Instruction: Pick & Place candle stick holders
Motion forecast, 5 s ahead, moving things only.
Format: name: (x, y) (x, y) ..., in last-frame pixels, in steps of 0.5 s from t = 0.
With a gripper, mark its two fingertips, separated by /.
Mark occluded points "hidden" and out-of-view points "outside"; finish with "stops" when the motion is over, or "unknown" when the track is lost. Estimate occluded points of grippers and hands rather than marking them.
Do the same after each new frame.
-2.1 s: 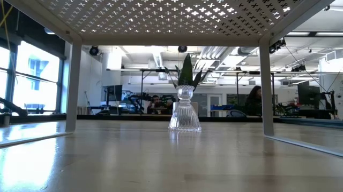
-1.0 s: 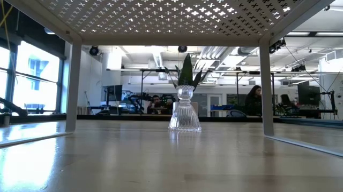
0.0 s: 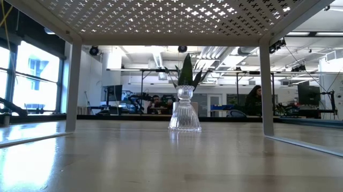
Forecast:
robot's left gripper: outside outside outside outside outside outside outside outside outside (169, 1)/outside (164, 3)/outside

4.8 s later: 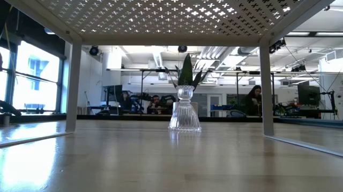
robot's left gripper: (166, 2)/outside (161, 4)/outside (157, 5)/outside (157, 5)/outside (157, 6)/outside (158, 5)/outside (161, 4)/outside stops

